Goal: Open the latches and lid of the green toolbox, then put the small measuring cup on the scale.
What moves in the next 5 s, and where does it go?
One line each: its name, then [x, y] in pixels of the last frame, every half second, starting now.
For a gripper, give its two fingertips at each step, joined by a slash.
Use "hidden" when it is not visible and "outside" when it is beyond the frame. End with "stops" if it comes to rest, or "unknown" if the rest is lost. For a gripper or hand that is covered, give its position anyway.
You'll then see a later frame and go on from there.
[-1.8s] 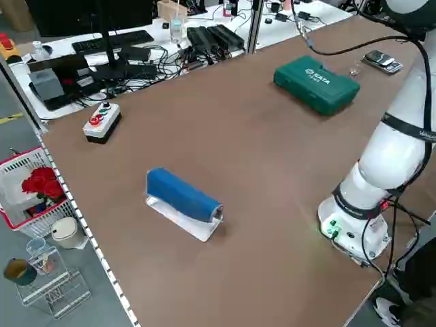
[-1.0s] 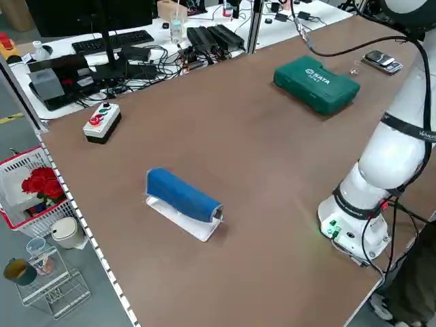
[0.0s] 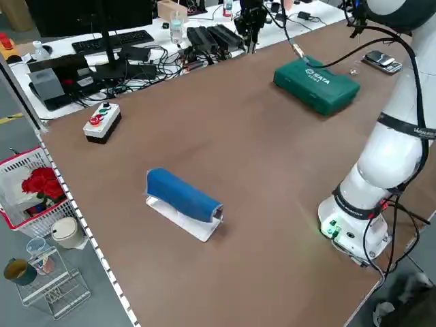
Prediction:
left gripper: [247, 52]/[253, 52] [256, 61]/[261, 61] [259, 66]/[263, 66] [258, 69]/[261, 69] [258, 70]/[262, 70] [261, 70]/[264, 70] [264, 70]/[267, 70] [267, 70]/[271, 70] [270, 71]/[273, 71] stops
right gripper: [351, 37]/[356, 35] [340, 56]/[345, 54] [335, 66]/[340, 65] [333, 70]/[338, 69] [332, 72]/[337, 71] [332, 73]/[337, 72] [330, 71]/[335, 71] [328, 69]/[333, 69] [326, 66]/[332, 67] [324, 58]/[331, 60] [322, 50]/[331, 54]

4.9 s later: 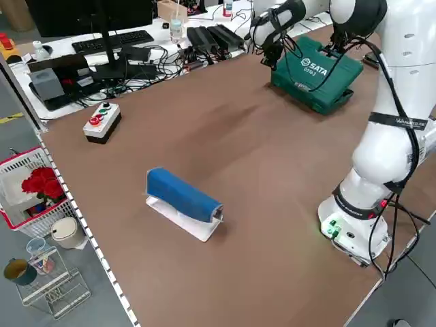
green toolbox: [315, 76] [314, 75] [314, 74] [313, 74] [310, 77] [309, 80] [308, 82] [308, 84] [308, 85] stops
left gripper: [272, 70]/[276, 69] [273, 71]/[277, 70] [274, 72]/[278, 71] [275, 73]/[279, 72] [273, 72]/[277, 72] [271, 73]/[275, 72] [269, 75]/[274, 74] [268, 75]/[272, 75] [267, 76]/[271, 75] [265, 77]/[269, 76] [264, 79]/[268, 78]
right gripper: [322, 52]/[331, 55] [323, 44]/[331, 51] [325, 36]/[332, 46] [326, 28]/[332, 42] [324, 26]/[328, 41] [324, 22]/[327, 38] [324, 17]/[326, 34] [329, 17]/[331, 32] [334, 18]/[337, 31] [340, 19]/[343, 30] [343, 22]/[348, 31]

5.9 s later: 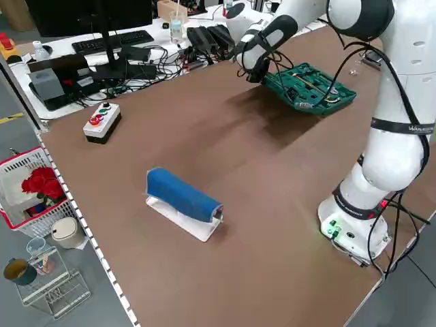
green toolbox: [308, 89] [306, 91] [305, 92] [303, 94] [301, 95] [299, 96] stops
left gripper: [260, 84]/[264, 83] [256, 89]/[261, 89] [253, 95]/[257, 94] [249, 100]/[253, 99] [245, 97]/[250, 96] [241, 94]/[246, 93] [236, 86]/[244, 84] [230, 56]/[246, 52] [226, 29]/[245, 28] [233, 25]/[252, 21] [240, 21]/[258, 14]
right gripper: [349, 29]/[357, 33] [348, 39]/[358, 41] [347, 49]/[359, 50] [346, 59]/[360, 58] [348, 61]/[359, 61] [349, 64]/[358, 64] [350, 66]/[357, 67] [352, 65]/[357, 65] [352, 65]/[356, 65] [352, 63]/[357, 63] [353, 61]/[358, 61]

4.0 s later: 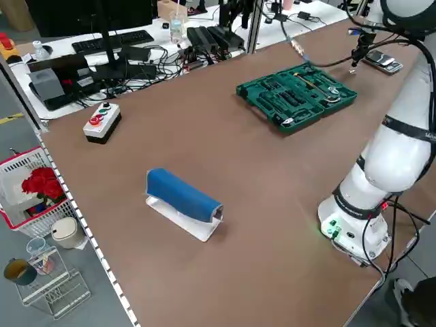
small clear measuring cup: [354, 67] [354, 65] [355, 63] [360, 59] [373, 51] [380, 48] [381, 50] stops
left gripper: [226, 29]/[245, 28] [233, 25]/[252, 21] [240, 21]/[258, 14] [245, 19]/[262, 11] [246, 21]/[264, 13] [247, 22]/[265, 15] [247, 23]/[265, 16] [247, 24]/[265, 16] [247, 25]/[265, 17] [247, 23]/[265, 16] [247, 18]/[265, 11]
right gripper: [352, 65]/[356, 65] [352, 63]/[357, 63] [353, 61]/[358, 61] [359, 57]/[363, 57] [371, 50]/[376, 50] [379, 46]/[384, 46] [379, 49]/[384, 49] [380, 51]/[385, 51] [381, 50]/[387, 49] [382, 45]/[390, 44] [383, 38]/[394, 37]

